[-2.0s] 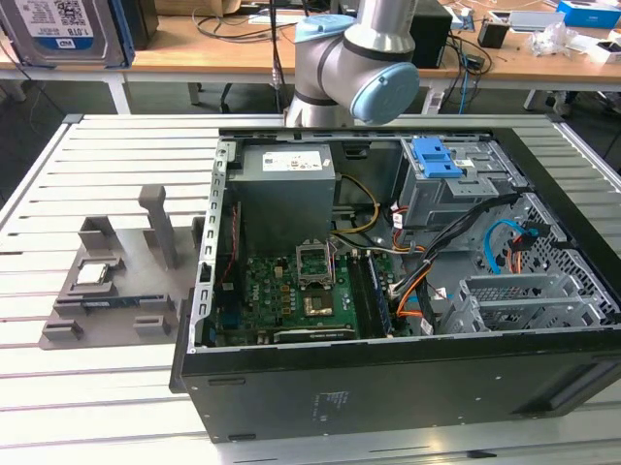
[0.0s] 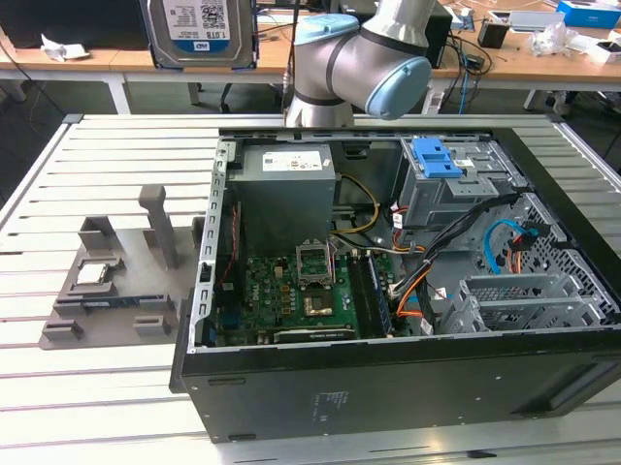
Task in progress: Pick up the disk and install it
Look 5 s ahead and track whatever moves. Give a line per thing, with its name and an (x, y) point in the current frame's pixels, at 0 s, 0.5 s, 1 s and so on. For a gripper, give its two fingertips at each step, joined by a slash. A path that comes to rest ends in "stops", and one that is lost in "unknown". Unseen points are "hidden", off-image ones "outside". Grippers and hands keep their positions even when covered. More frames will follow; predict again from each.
hard disk in blue caddy: (198, 13) (207, 13) (229, 15) (253, 16) (302, 19) (330, 21) (359, 23) (386, 26) (409, 28) (428, 29) (437, 34)
gripper: outside outside outside outside outside outside outside outside outside outside outside/(434, 2)

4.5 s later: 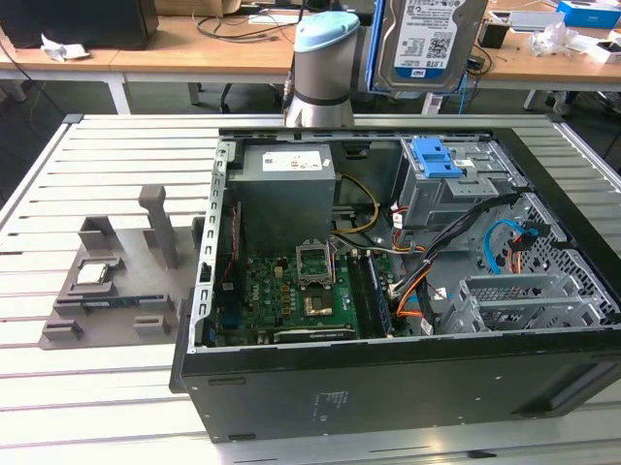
hard disk in blue caddy: (428, 29) (437, 34) (447, 39) (456, 44) (464, 50) (471, 55) (478, 60) (486, 67) (493, 73) (501, 79) (508, 88)
gripper: outside outside/(434, 2) outside/(443, 9) (442, 6)/(451, 16) (448, 11)/(457, 21) (453, 16)/(463, 27) (461, 23)/(471, 36) (468, 31)/(479, 44) (475, 37)/(486, 51) (482, 44)/(494, 58) (488, 50)/(501, 65)

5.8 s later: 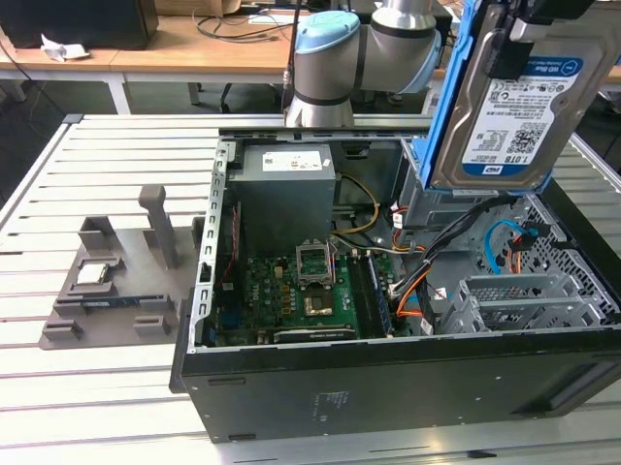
hard disk in blue caddy: (521, 100) (530, 109) (536, 114) (538, 114) (540, 114) (545, 116) (555, 124) (562, 151) (566, 174) (566, 190) (565, 203)
gripper: (499, 61)/(514, 78) (508, 69)/(524, 87) (517, 79)/(535, 98) (519, 76)/(535, 97) (522, 76)/(539, 97) (530, 80)/(547, 101) (541, 91)/(559, 113) (555, 113)/(575, 137) (574, 143)/(594, 167) (574, 157)/(594, 181) (566, 171)/(584, 196)

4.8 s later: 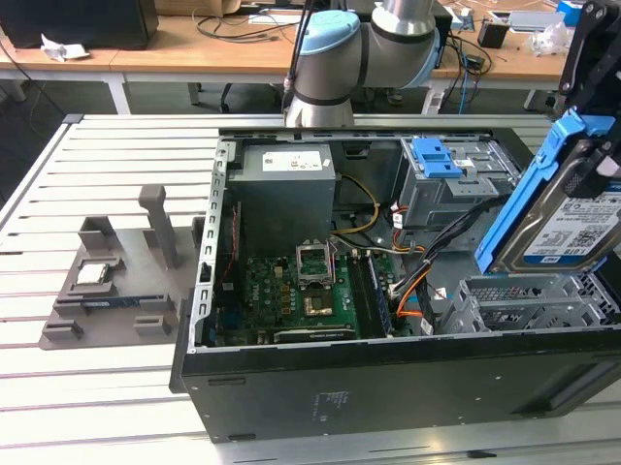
hard disk in blue caddy: (566, 200) (563, 207) (560, 215) (558, 223) (556, 228) (555, 229) (554, 231) (553, 231) (552, 231) (547, 238) (543, 245)
gripper: (569, 166)/(588, 191) (559, 181)/(577, 205) (552, 193)/(568, 218) (556, 195)/(572, 220) (556, 195)/(572, 220) (556, 195)/(573, 220) (555, 197)/(572, 221) (554, 199)/(571, 223) (552, 200)/(569, 224) (547, 207)/(563, 231) (541, 216)/(556, 240)

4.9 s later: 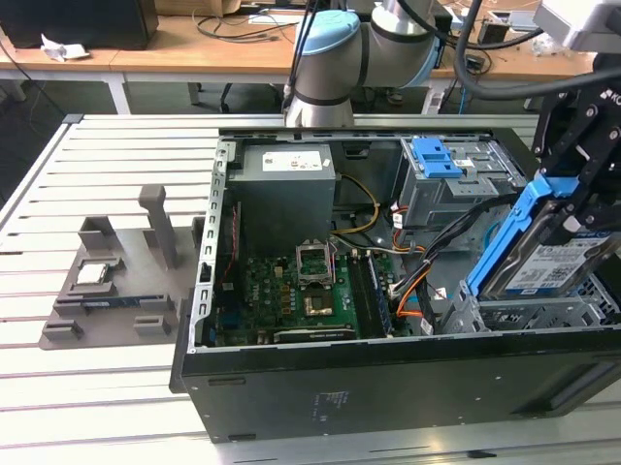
hard disk in blue caddy: (543, 244) (540, 250) (537, 256) (532, 266) (523, 281) (515, 296) (507, 308) stops
gripper: (542, 214)/(558, 238) (536, 223)/(551, 247) (530, 232)/(544, 255) (525, 239)/(539, 262) (522, 244)/(536, 267) (520, 241)/(537, 270) (520, 242)/(537, 270) (526, 254)/(529, 259) (527, 257)/(527, 257) (549, 259)/(549, 259) (566, 252)/(566, 252)

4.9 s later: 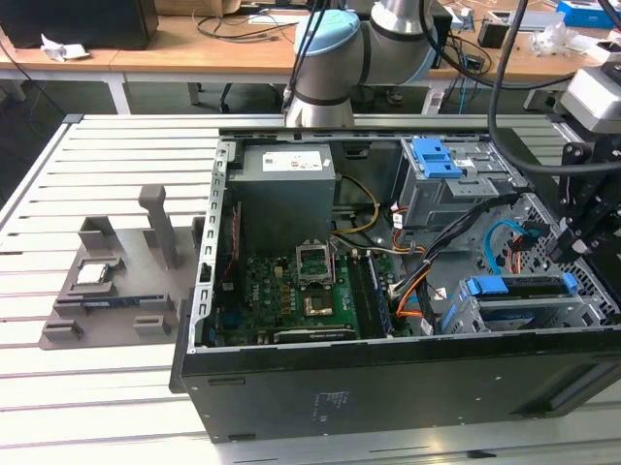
gripper: (564, 255)/(565, 256) (554, 233)/(554, 233) (551, 229)/(557, 237) (547, 223)/(560, 242) (537, 212)/(549, 229) (536, 220)/(548, 237) (536, 222)/(547, 236) (540, 227)/(543, 231) (546, 237)/(549, 242) (553, 257)/(557, 263) (549, 267)/(552, 272)

